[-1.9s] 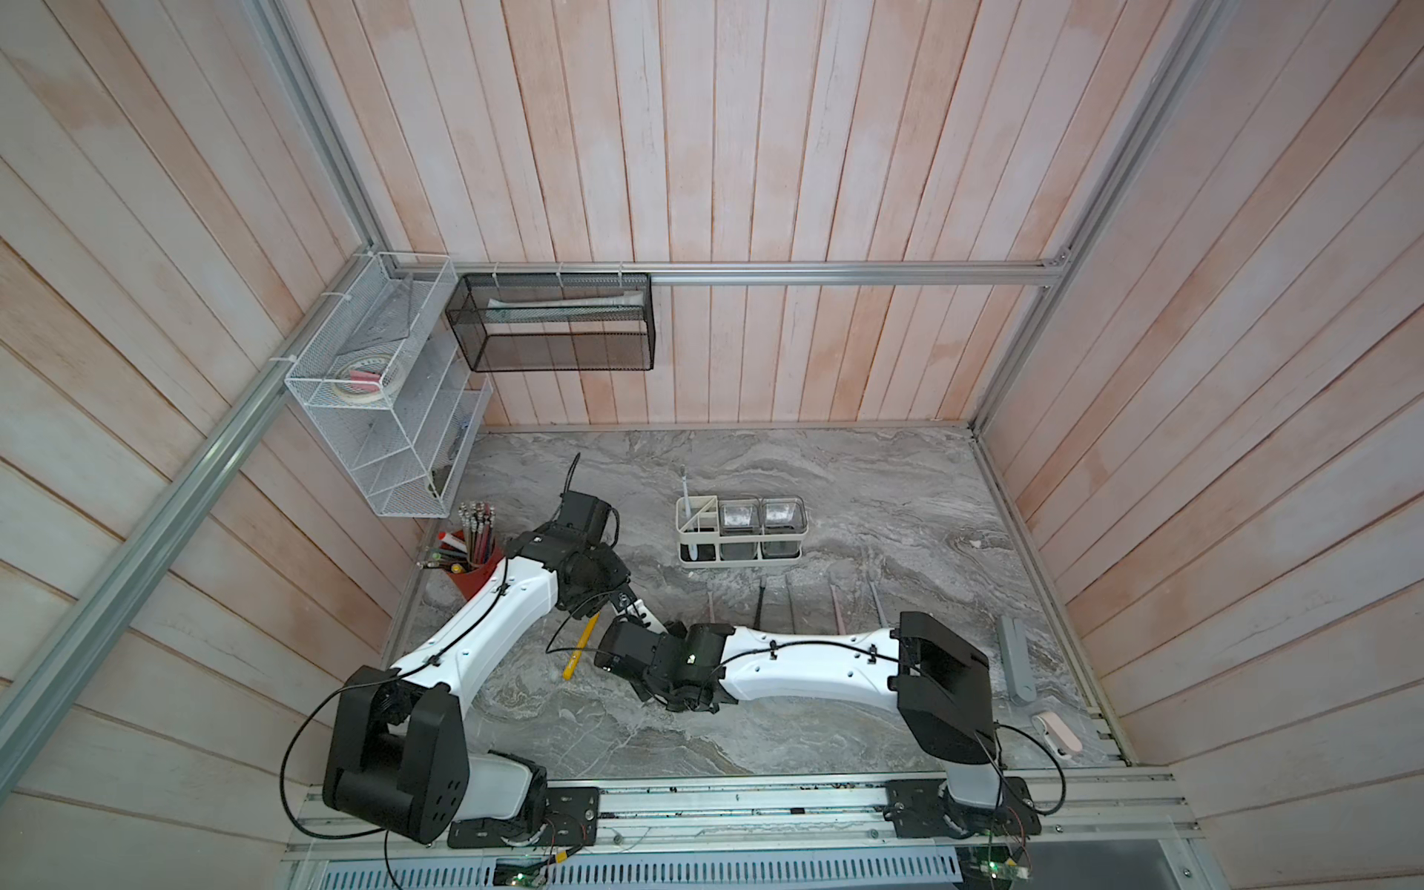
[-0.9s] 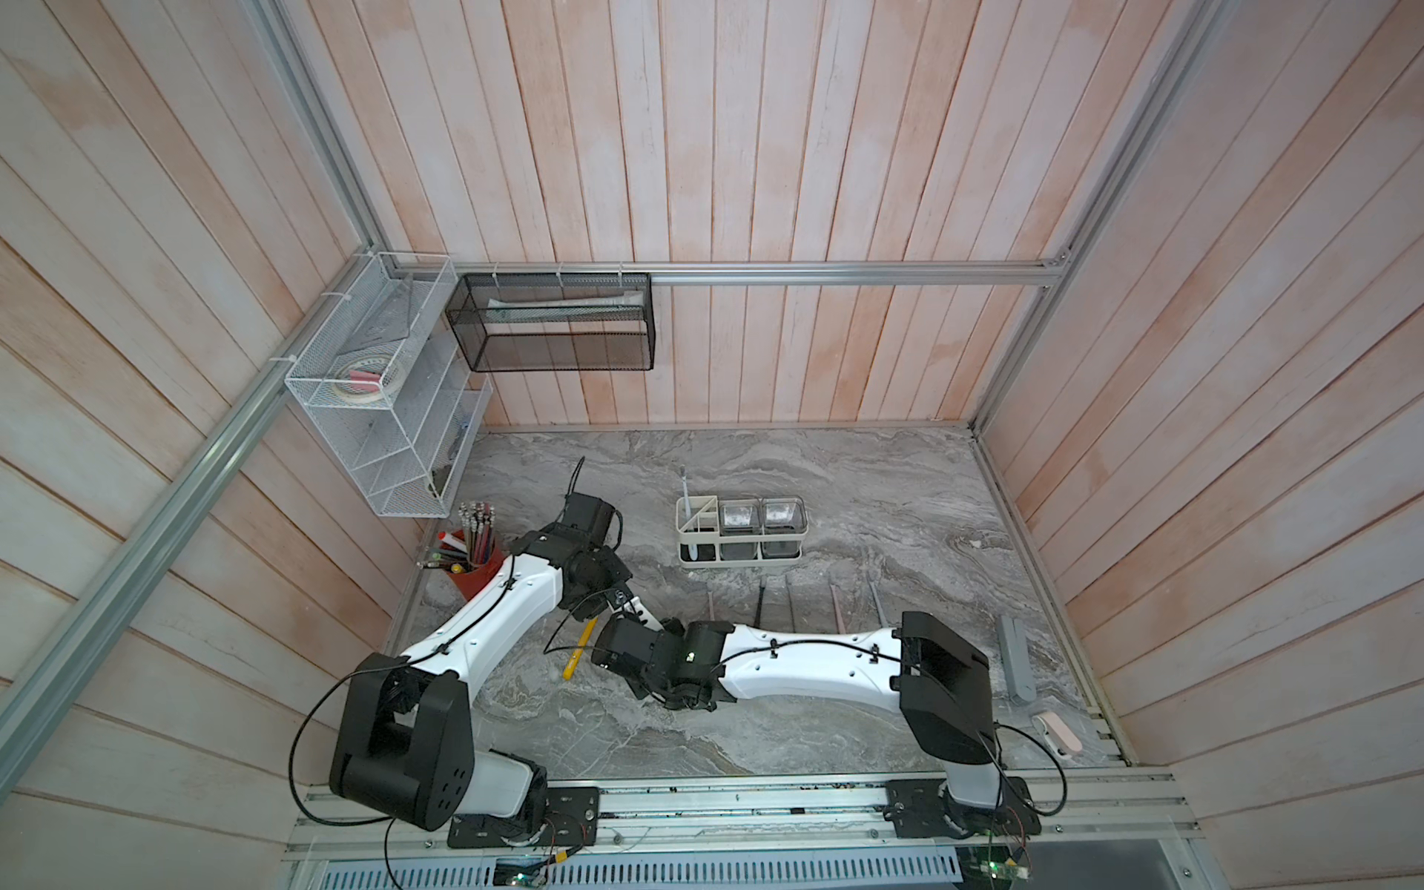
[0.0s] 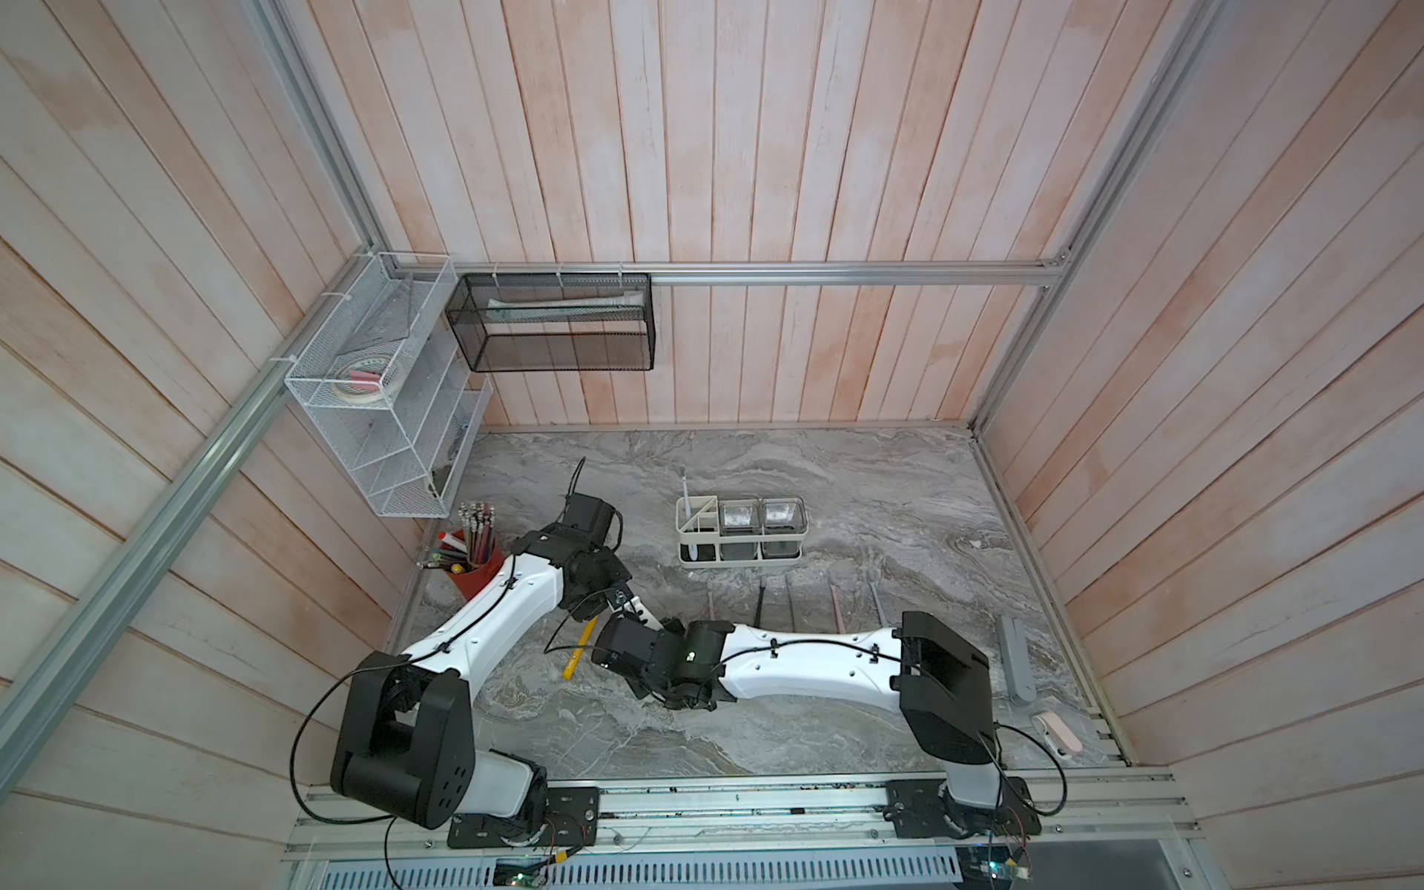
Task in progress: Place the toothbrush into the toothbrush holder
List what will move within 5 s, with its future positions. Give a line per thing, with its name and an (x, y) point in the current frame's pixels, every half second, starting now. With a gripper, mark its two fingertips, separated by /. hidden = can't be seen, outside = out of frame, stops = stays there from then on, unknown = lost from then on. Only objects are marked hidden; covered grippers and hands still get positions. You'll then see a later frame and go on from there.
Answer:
purple toothbrush: (639, 612) (637, 612) (631, 585) (653, 502) hidden hidden hidden hidden hidden hidden hidden
robot's left gripper: (611, 597)/(616, 593) (611, 592)/(616, 588) (604, 552)/(610, 549) (620, 437)/(627, 435) (679, 391)/(686, 391) (692, 403)/(699, 403) (691, 423)/(698, 423) (691, 433)/(698, 433) (689, 445)/(695, 445) (692, 455)/(698, 454) (693, 462)/(700, 462)
robot's right gripper: (638, 647)/(645, 642) (623, 656)/(648, 638) (648, 635)/(704, 599) (779, 611)/(832, 587) (798, 617)/(849, 591) (798, 625)/(850, 598) (797, 631)/(848, 602) (795, 634)/(845, 605) (791, 640)/(840, 610) stops

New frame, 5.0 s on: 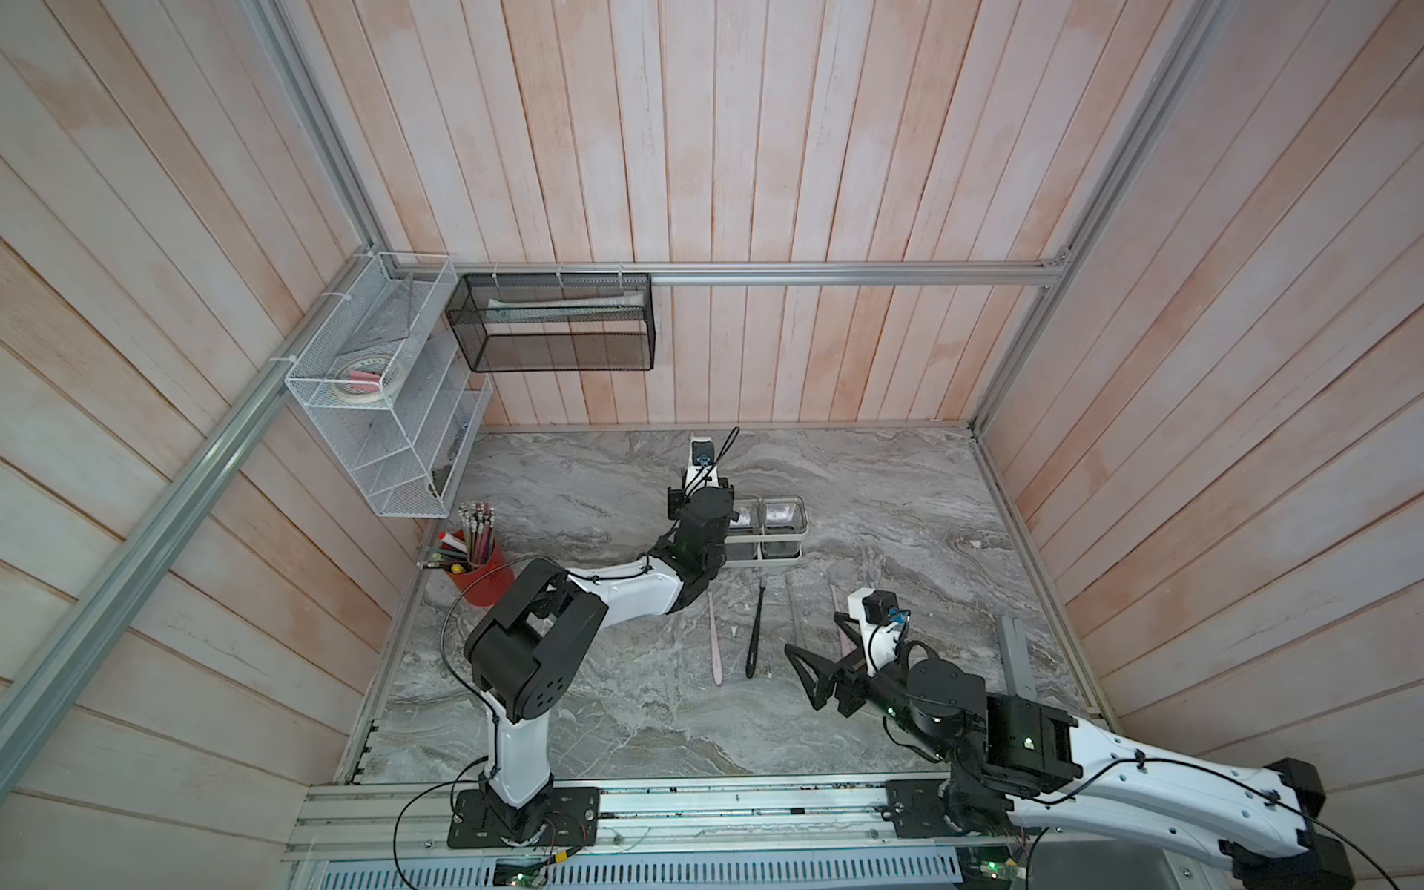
robot's left gripper: (693, 462)/(700, 462) (687, 467)/(702, 466) (681, 468)/(706, 467) (681, 429)/(730, 429) (587, 456)/(647, 438) (556, 577)/(611, 555) (571, 610)/(622, 595) (584, 608)/(631, 601) (585, 598)/(622, 594) (583, 615)/(614, 612) (590, 612)/(610, 611)
robot's right gripper: (787, 646)/(834, 616) (786, 647)/(833, 617) (786, 648)/(833, 618) (786, 648)/(832, 618) (745, 626)/(795, 601) (711, 619)/(760, 595) (723, 616)/(770, 594) stops

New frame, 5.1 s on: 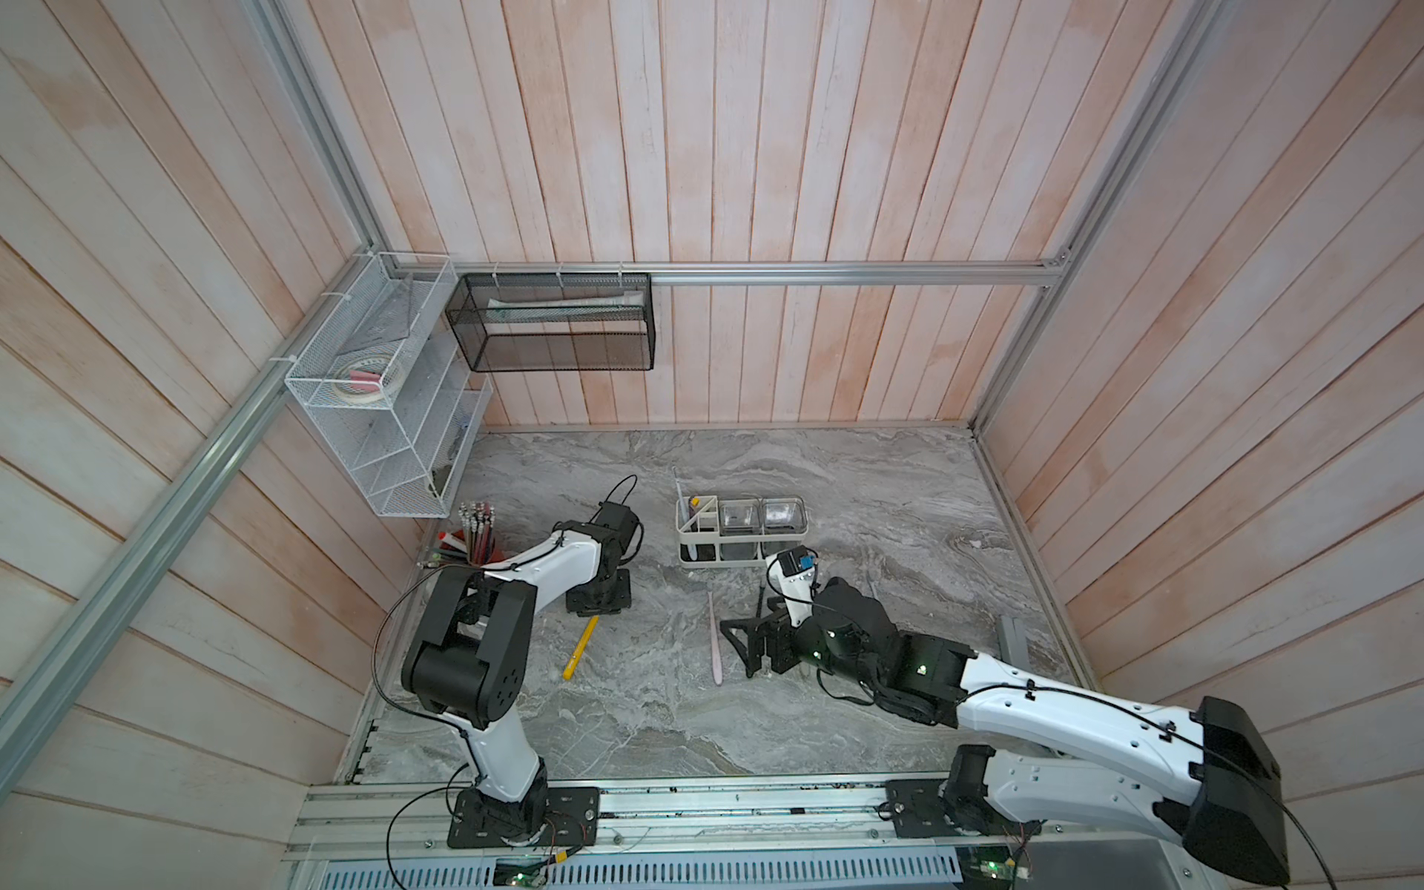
yellow toothbrush: (585, 630) (603, 634) (599, 627) (619, 609) (656, 606) (675, 611) (688, 615) stops
robot's left gripper: (594, 611)/(608, 610) (601, 610)/(604, 610) (596, 594)/(599, 594) (612, 572)/(616, 571) (646, 568)/(650, 568) (664, 570)/(668, 569) (677, 576)/(681, 575) (679, 576)/(682, 576) (648, 545)/(700, 530) (633, 555)/(682, 536) (646, 561)/(681, 544)
robot's right gripper: (722, 625)/(768, 603) (723, 625)/(768, 602) (724, 630)/(769, 608) (694, 653)/(732, 628) (666, 650)/(696, 628) (662, 646)/(684, 632) (667, 636)/(680, 628) stops

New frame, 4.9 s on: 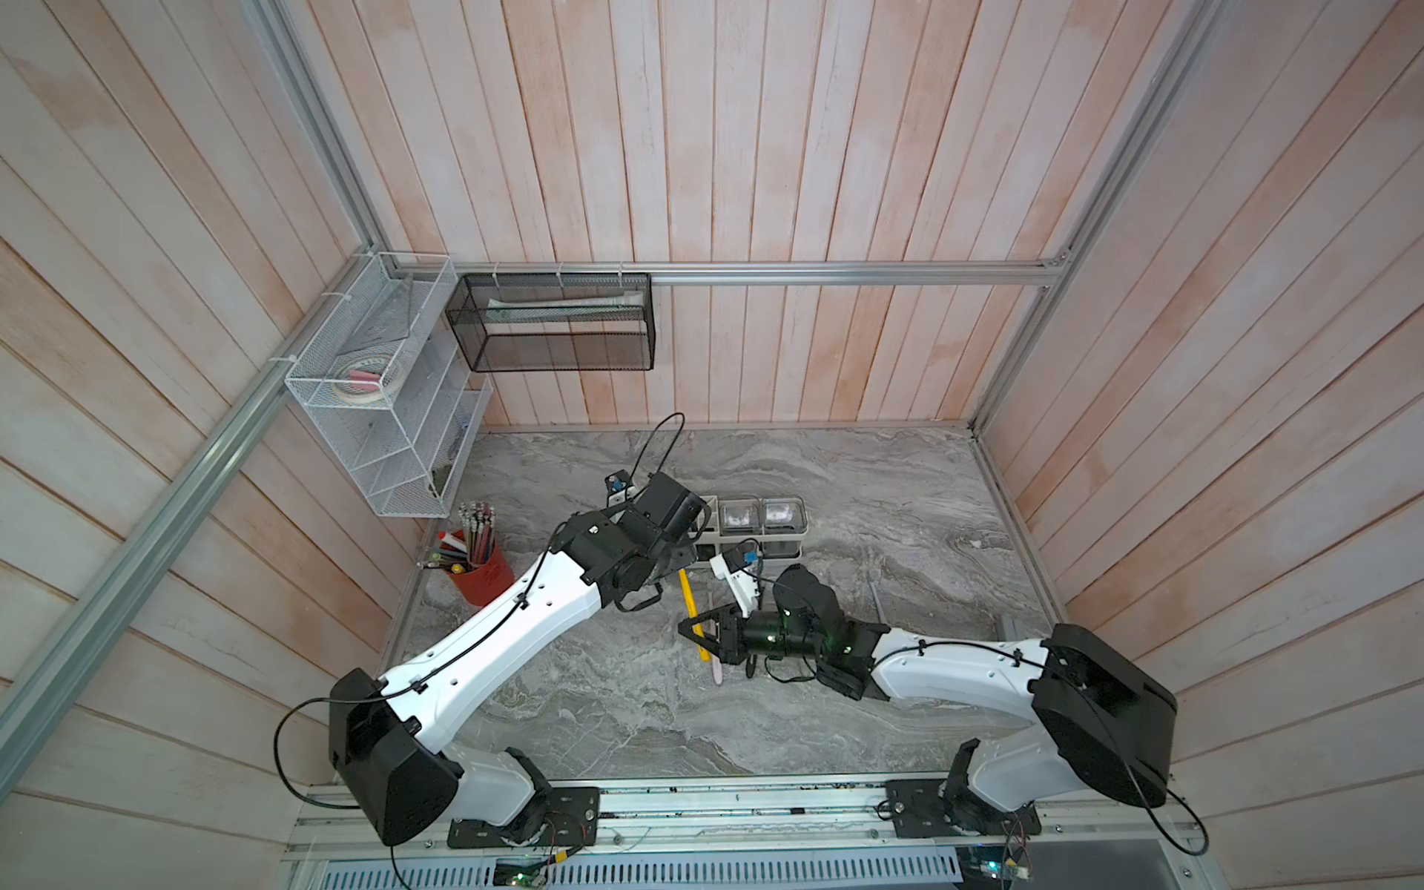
yellow toothbrush: (692, 614) (685, 616) (683, 616) (683, 616) (679, 604) (671, 583) (679, 527) (686, 494) (691, 495) hidden hidden
robot's left gripper: (643, 559)/(680, 543) (659, 553)/(679, 542) (667, 552)/(677, 546) (668, 553)/(674, 550) (668, 555)/(675, 552) (658, 528)/(664, 526) (667, 452)/(674, 451) (677, 414)/(684, 414) (682, 407)/(690, 407) (677, 413)/(684, 413) (678, 424)/(685, 424)
robot's right gripper: (679, 629)/(683, 627) (672, 635)/(675, 633) (672, 635)/(675, 633) (672, 636)/(675, 633) (668, 637)/(681, 628) (705, 631)/(729, 603) (774, 644)/(799, 609) (780, 650)/(811, 619) (787, 655)/(817, 623) stops

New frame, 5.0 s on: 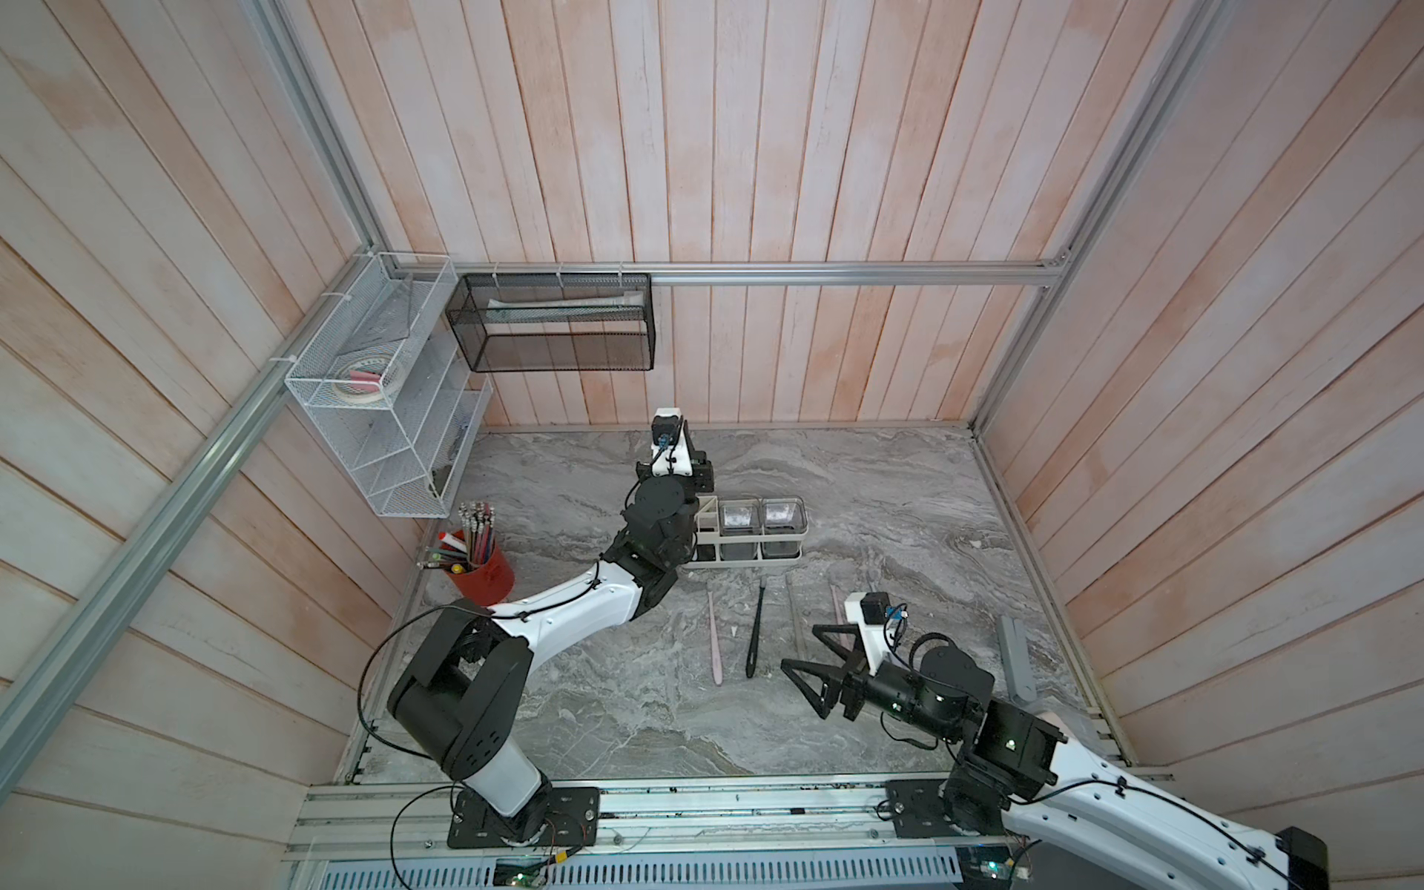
robot's left gripper: (678, 424)/(685, 424) (682, 430)/(689, 429) (683, 433)/(690, 433) (688, 437)/(695, 437) (694, 443)/(700, 443) (692, 444)/(703, 444) (690, 449)/(704, 449) (681, 431)/(697, 431) (620, 459)/(675, 451) (585, 535)/(643, 518) (561, 568)/(621, 547)
robot's right gripper: (783, 662)/(813, 630) (781, 665)/(810, 632) (779, 668)/(807, 635) (779, 670)/(807, 638) (779, 672)/(806, 639) (779, 675)/(806, 642) (779, 674)/(806, 642) (779, 667)/(809, 640) (783, 542)/(826, 537) (738, 422)/(784, 422) (710, 466)/(752, 460)

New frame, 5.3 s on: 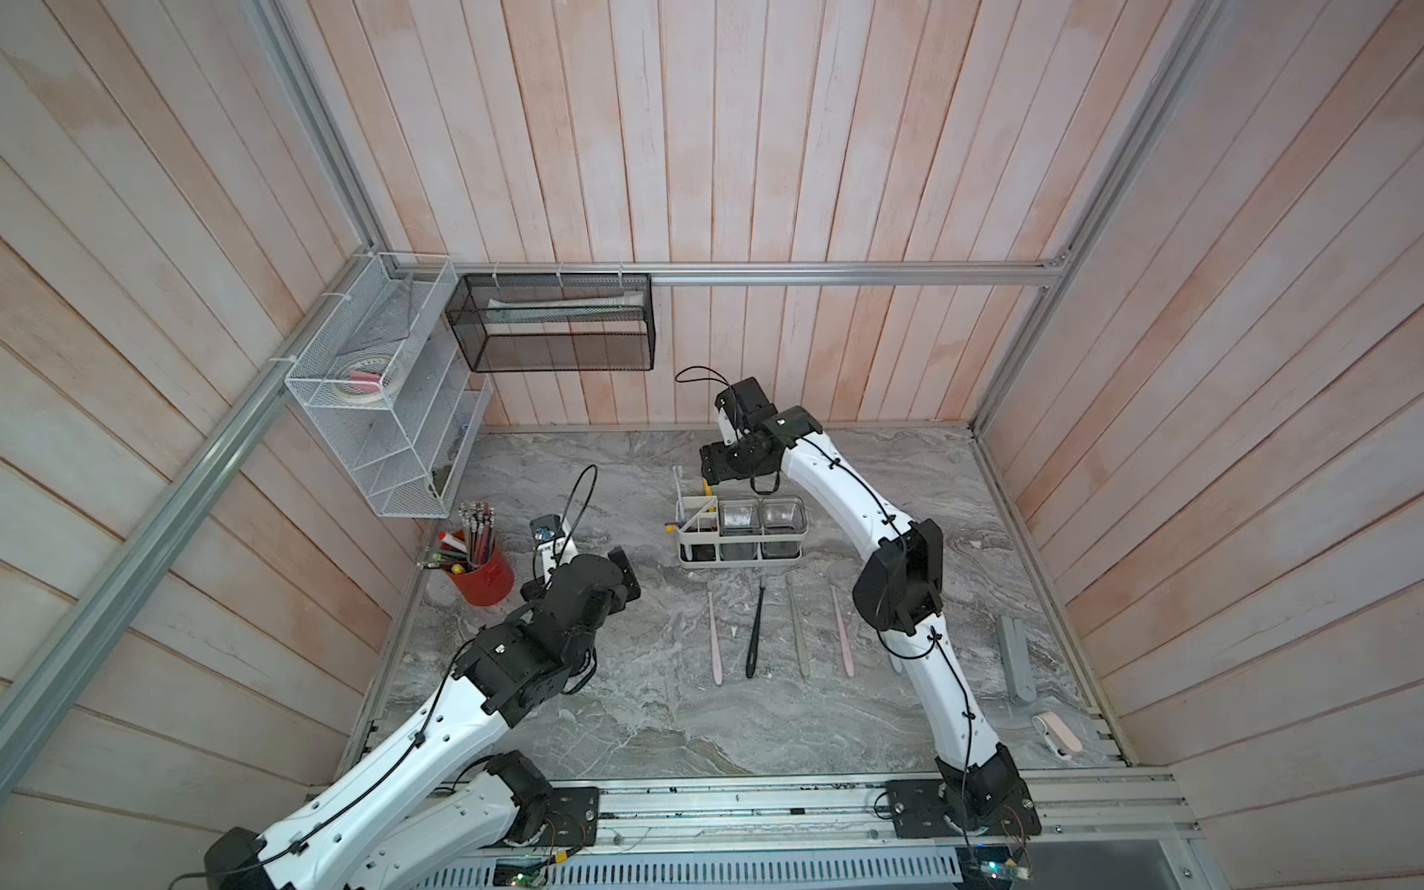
robot's left gripper: (561, 572)/(621, 553) (560, 575)/(620, 555) (559, 576)/(619, 557) (557, 576)/(617, 556) (558, 577)/(619, 557) (576, 585)/(635, 566) (611, 619)/(667, 602) (660, 601)/(709, 591) (675, 597)/(719, 590) (690, 606)/(721, 603) (703, 596)/(724, 594)
robot's right gripper: (701, 473)/(738, 466) (699, 495)/(731, 488) (699, 499)/(726, 493) (701, 497)/(726, 491) (710, 457)/(739, 451) (744, 480)/(780, 470) (788, 548)/(838, 537) (811, 544)/(870, 533) (827, 544)/(887, 531) stops

